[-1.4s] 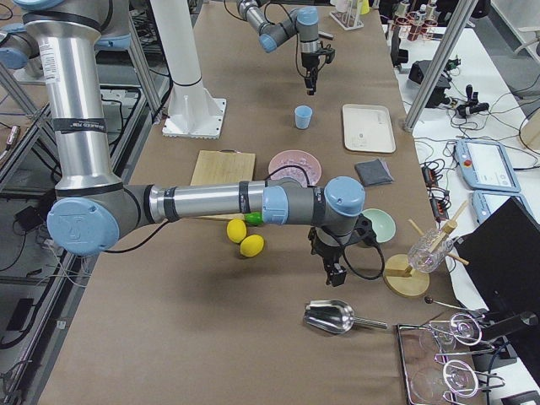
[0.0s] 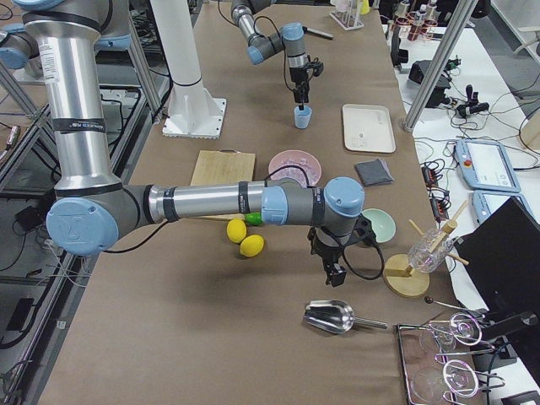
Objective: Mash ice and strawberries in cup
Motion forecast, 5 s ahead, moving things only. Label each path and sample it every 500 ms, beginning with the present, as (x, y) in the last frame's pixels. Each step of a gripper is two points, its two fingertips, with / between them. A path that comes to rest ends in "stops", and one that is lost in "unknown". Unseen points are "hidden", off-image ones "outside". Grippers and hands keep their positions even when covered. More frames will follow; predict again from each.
metal muddler with black tip: (317, 33) (317, 33) (317, 33) (317, 33) (317, 33) (317, 33) (317, 33) (317, 33) (317, 33) (326, 29) (336, 26)
robot's left gripper: (307, 104)/(303, 110) (312, 85)/(309, 92) (323, 53)/(320, 61) (330, 25)/(326, 33) (327, 19)/(324, 27) (325, 19)/(322, 27) (324, 25)/(320, 33) (324, 29)/(320, 38) (324, 31)/(321, 37) (324, 32)/(323, 35) (342, 24)/(341, 27)

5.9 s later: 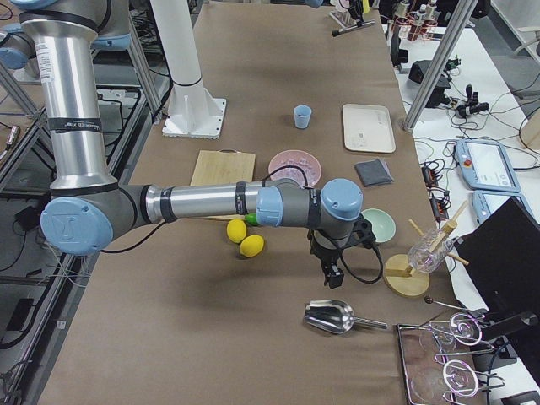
metal muddler with black tip: (353, 29) (339, 44) (326, 60) (314, 74) (309, 75) (310, 80) (313, 87) (311, 94) (314, 90) stops
robot's left gripper: (361, 24)/(360, 26) (361, 25)/(359, 26) (344, 51)/(341, 51) (319, 70)/(315, 69) (313, 69)/(308, 68) (318, 72)/(313, 72) (320, 80)/(315, 80) (317, 87)/(312, 88) (320, 83)/(316, 84) (323, 76)/(318, 77) (319, 85)/(314, 86)

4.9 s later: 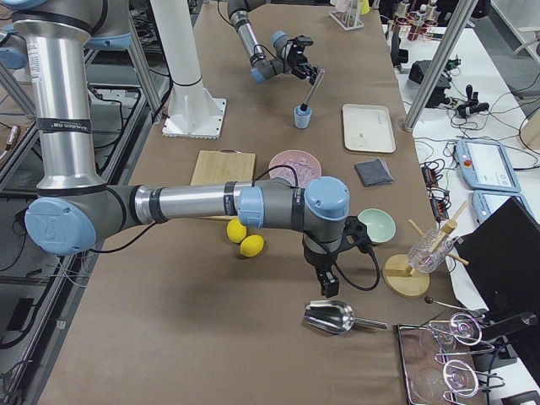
metal muddler with black tip: (313, 90) (315, 81) (317, 72) (321, 54) (318, 40) (306, 30) (296, 23) (293, 26) (294, 31) stops
robot's left gripper: (319, 83)/(315, 83) (319, 84)/(315, 84) (325, 67)/(320, 67) (329, 53)/(327, 53) (333, 28)/(332, 28) (318, 26)/(318, 27) (299, 23)/(299, 26) (298, 24)/(298, 26) (304, 21)/(304, 27) (320, 14)/(318, 21) outside/(332, 3)

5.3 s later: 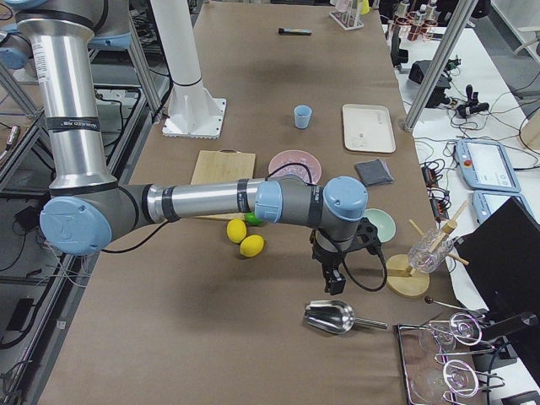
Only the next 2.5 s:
robot's right gripper: (317, 260)/(329, 290) (326, 259)/(339, 289) (332, 260)/(346, 290) stops

